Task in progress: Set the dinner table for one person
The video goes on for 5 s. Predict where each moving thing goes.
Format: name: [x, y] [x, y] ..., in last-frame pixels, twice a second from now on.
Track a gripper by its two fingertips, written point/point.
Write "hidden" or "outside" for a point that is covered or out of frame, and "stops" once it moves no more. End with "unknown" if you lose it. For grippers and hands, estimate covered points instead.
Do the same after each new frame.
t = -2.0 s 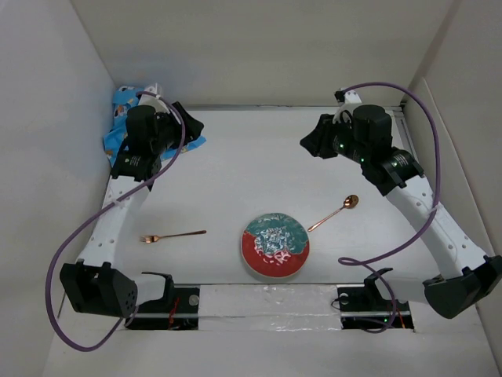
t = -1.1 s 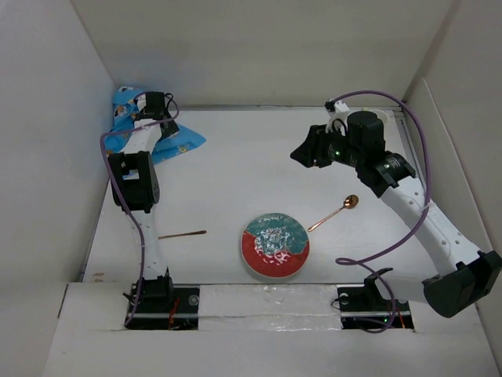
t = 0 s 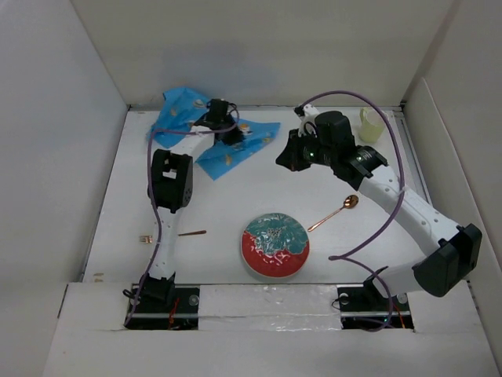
blue patterned placemat: [213, 134] [233, 135] [238, 136] [238, 136] [240, 137] [239, 141] [221, 153] [219, 155] [224, 157] [235, 160] [240, 162]
robot's left gripper: [241, 139]/[244, 137] [227, 116]/[230, 114] [187, 143]/[200, 137] [184, 134]/[202, 132] [188, 137]/[189, 137] [180, 116]/[181, 115] [158, 151]/[159, 150] [148, 160]/[152, 155] [139, 170]/[143, 165] [153, 206]/[165, 195] [163, 217]/[173, 208]
robot's right gripper: [276, 160]/[276, 160] [283, 153]/[283, 153] [267, 174]/[277, 173] [254, 175]/[268, 175] [257, 177]/[259, 177] [299, 172]/[299, 172] [269, 180]/[284, 178] [274, 182]/[274, 182] [314, 174]/[315, 174] [309, 181]/[323, 183] [314, 181]/[326, 183]

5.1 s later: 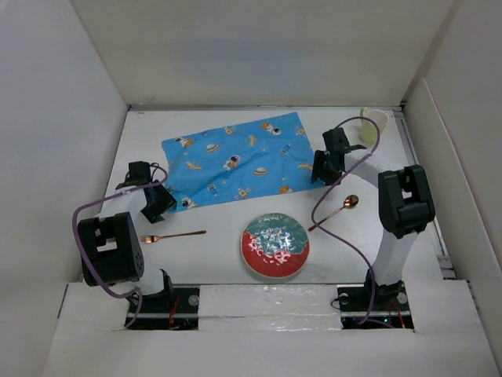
blue patterned placemat: [240, 162] [240, 162] [241, 160] [242, 151] [243, 139] [246, 133] [250, 110] [256, 157] [255, 166] [256, 171] [257, 174]
robot's left gripper: [163, 217]/[173, 208] [167, 209]/[169, 207] [167, 202]/[168, 201] [162, 158]/[163, 157] [137, 73]/[138, 72] [149, 75]/[149, 74] [154, 108]/[155, 107] [179, 192]/[179, 191] [173, 202]/[174, 201] [172, 212]/[177, 207] [185, 171]/[187, 171]
robot's right gripper: [313, 181]/[326, 184] [312, 182]/[326, 185] [315, 183]/[320, 184] [320, 171]/[320, 171] [375, 77]/[375, 77] [338, 82]/[338, 82] [344, 114]/[344, 114] [330, 178]/[330, 178] [333, 194]/[333, 194] [331, 199]/[338, 203] [306, 204]/[313, 205]

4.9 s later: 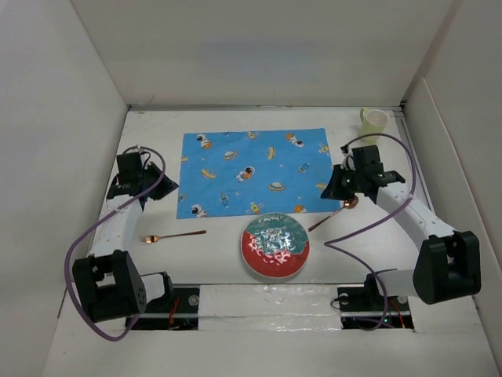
red and teal plate: [275, 245] [275, 245] [268, 248] [260, 228] [254, 170] [254, 162] [257, 167] stops
pale green mug: [373, 126] [373, 126] [373, 126] [373, 126] [373, 126] [373, 126] [373, 126] [373, 126] [373, 126] [372, 126] [360, 127]
robot's left gripper: [176, 186]/[177, 185] [212, 158]/[218, 157] [209, 149]/[216, 147] [202, 146]/[210, 144] [201, 138]/[209, 136] [203, 139]/[211, 137] [203, 141]/[211, 140] [203, 143]/[204, 143] [201, 152]/[208, 151] stops
robot's right gripper: [320, 197]/[320, 197] [294, 219]/[302, 219] [290, 230]/[293, 231] [286, 229]/[286, 229] [275, 153]/[275, 153] [278, 160]/[278, 160] [277, 167]/[283, 172] [322, 126]/[322, 126] [394, 111]/[404, 121] [381, 125]/[388, 131] [377, 129]/[377, 129]

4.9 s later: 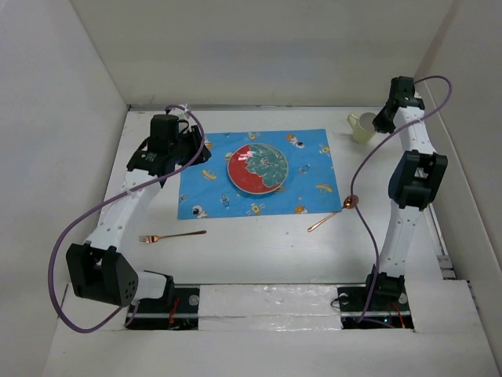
pale green mug: [364, 127] [336, 123] [317, 124] [314, 130] stops
copper spoon: [334, 213] [334, 213] [334, 213] [334, 213] [334, 213] [334, 213] [335, 214] [336, 215] [337, 215] [353, 209] [307, 182]
robot's left gripper: [203, 155]/[210, 154] [204, 155]/[210, 154] [204, 155]/[211, 154] [204, 155]/[210, 154] [207, 157]/[212, 156] [213, 164]/[217, 163] [214, 164]/[218, 163] [212, 163]/[216, 162] [210, 161]/[214, 161] stops
robot's right gripper: [378, 129]/[378, 129] [338, 121]/[338, 121] [331, 125]/[331, 125] [328, 129]/[331, 130] [335, 122]/[335, 122] [333, 206]/[337, 209] [326, 214]/[332, 216] [329, 214]/[333, 216] [335, 217]/[341, 220] [352, 213]/[352, 213] [309, 177]/[309, 177]

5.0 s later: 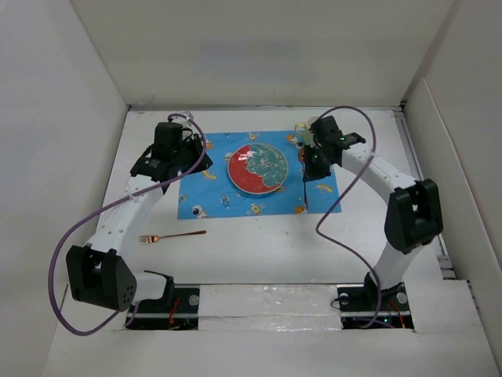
copper fork: [173, 236] [173, 236] [173, 236] [173, 236] [173, 236] [173, 237] [174, 240] [198, 190] [213, 167] [212, 176] [212, 179]
robot's left gripper: [208, 162]/[211, 162] [205, 165]/[208, 164] [202, 170]/[207, 168] [197, 146]/[198, 145] [157, 127]/[164, 122] [155, 139]/[164, 135] [147, 142]/[156, 138] [150, 149]/[157, 145] [163, 157]/[171, 153] [165, 160]/[173, 156] [166, 165]/[174, 161]
robot's right gripper: [305, 180]/[305, 180] [297, 175]/[297, 175] [296, 175]/[300, 175] [257, 188]/[257, 188] [178, 232]/[185, 223] [168, 244]/[173, 232] [169, 242]/[169, 242] [193, 178]/[193, 178] [217, 164]/[217, 164] [214, 177]/[214, 177] [209, 175]/[216, 177]

